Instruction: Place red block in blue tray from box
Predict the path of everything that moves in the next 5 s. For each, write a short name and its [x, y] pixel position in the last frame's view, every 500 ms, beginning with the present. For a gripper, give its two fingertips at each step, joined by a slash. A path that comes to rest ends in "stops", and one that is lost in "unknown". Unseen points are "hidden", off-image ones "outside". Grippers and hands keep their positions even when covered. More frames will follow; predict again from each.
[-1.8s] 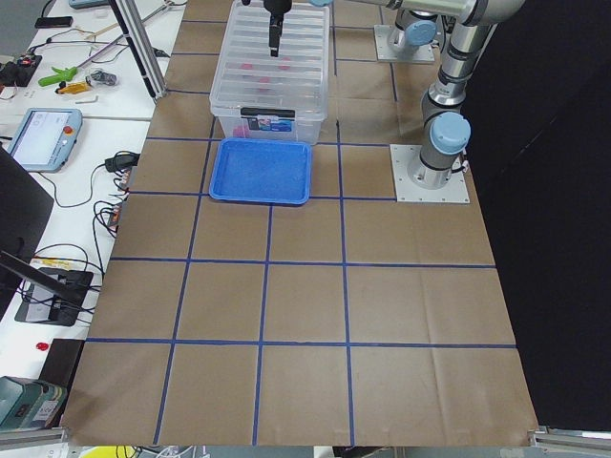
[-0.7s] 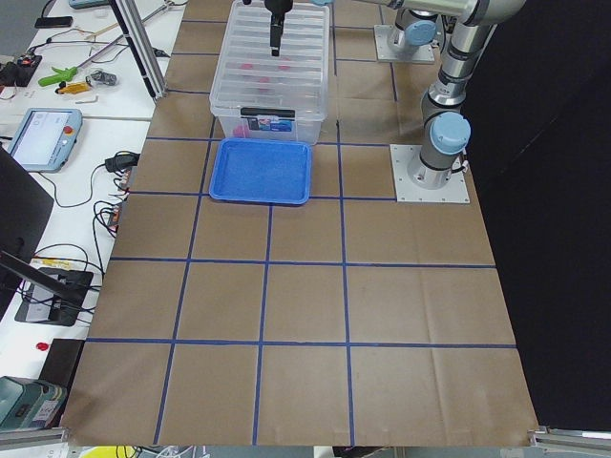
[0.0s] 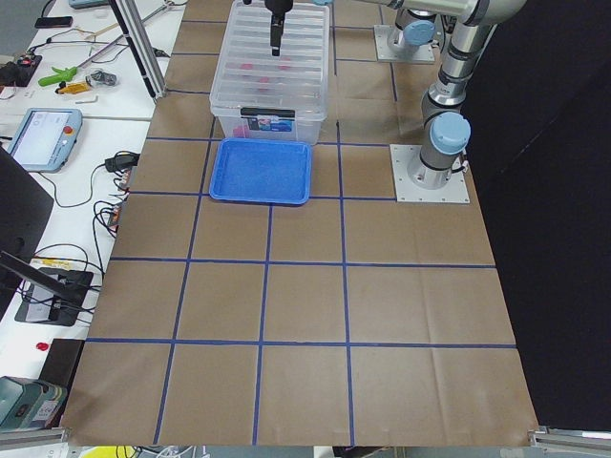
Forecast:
clear ribbed box lid: [275, 53] [275, 53] [275, 53] [275, 53] [275, 53] [275, 51] [276, 49] [276, 43] [277, 38] [277, 33] [278, 29]
robot's left gripper: [276, 55]/[279, 36] [276, 55]/[279, 36] [276, 55]/[279, 36] [276, 55]/[279, 36] [276, 55]/[279, 36] [276, 55]/[280, 36] [276, 55]/[280, 36] [276, 55]/[280, 36] [274, 55]/[281, 37] [271, 61]/[286, 45] [270, 64]/[291, 52]
robot's right gripper: outside outside outside [295, 4]/outside [296, 6]/outside [295, 7]/outside [294, 4]/outside outside outside outside outside

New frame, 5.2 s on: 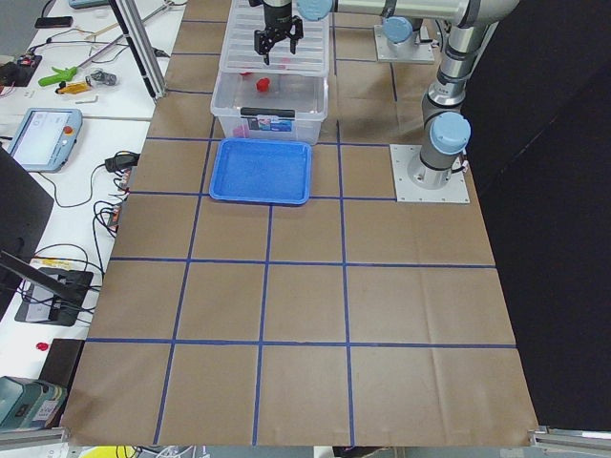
red block: hidden hidden hidden hidden hidden hidden hidden hidden [268, 97] [268, 106] [267, 115]
robot's left gripper: [268, 64]/[292, 54] [266, 64]/[293, 59] [264, 67]/[291, 67] [264, 85]/[289, 87] [260, 101]/[284, 103] [259, 114]/[280, 115] [262, 120]/[280, 121] [266, 118]/[275, 119] [266, 104]/[275, 104] [267, 90]/[276, 91] [263, 111]/[274, 112]

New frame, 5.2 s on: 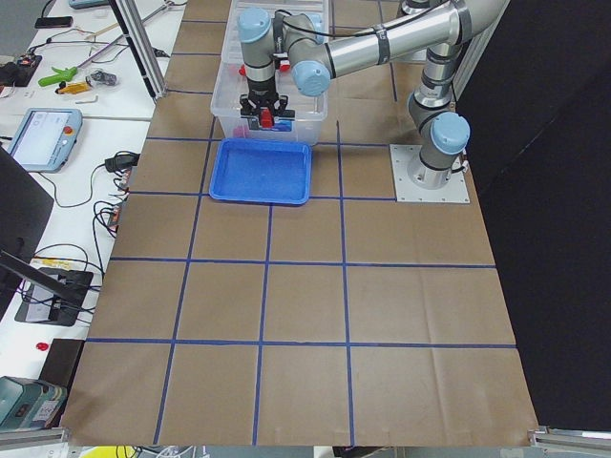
red block: [266, 118] [263, 138] [261, 154] [264, 163] [266, 169] stops
clear ribbed box lid: [279, 18] [279, 18] [279, 18] [279, 18] [279, 18] [279, 18] [279, 18] [278, 24] [277, 28] [277, 32] [277, 37]
robot's left gripper: [262, 125]/[273, 126] [259, 147]/[269, 147] [257, 158]/[267, 159] [259, 166]/[269, 166] [263, 172]/[272, 173] [253, 165]/[277, 166] [257, 140]/[283, 139] [264, 114]/[292, 109] [269, 93]/[294, 81] [271, 67]/[290, 52] [269, 55]/[279, 38]

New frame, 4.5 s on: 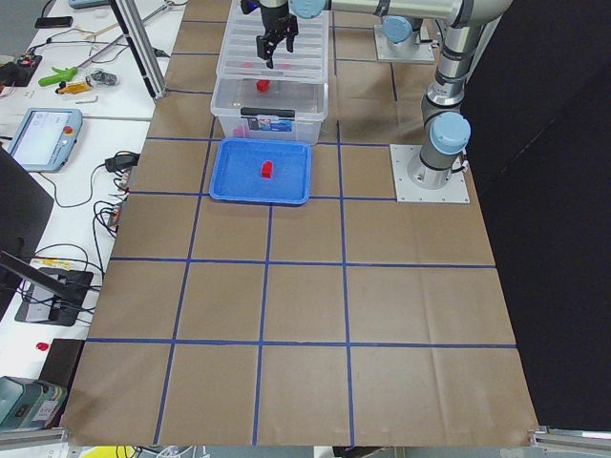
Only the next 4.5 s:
clear ribbed box lid: [277, 32] [277, 38] [276, 43] [276, 48] [275, 53] stops
robot's left gripper: [271, 66]/[289, 50] [270, 55]/[279, 37] [277, 58]/[281, 39] stops
robot's right gripper: outside outside outside [296, 2]/outside [296, 5]/outside [293, 1]/outside outside outside outside outside

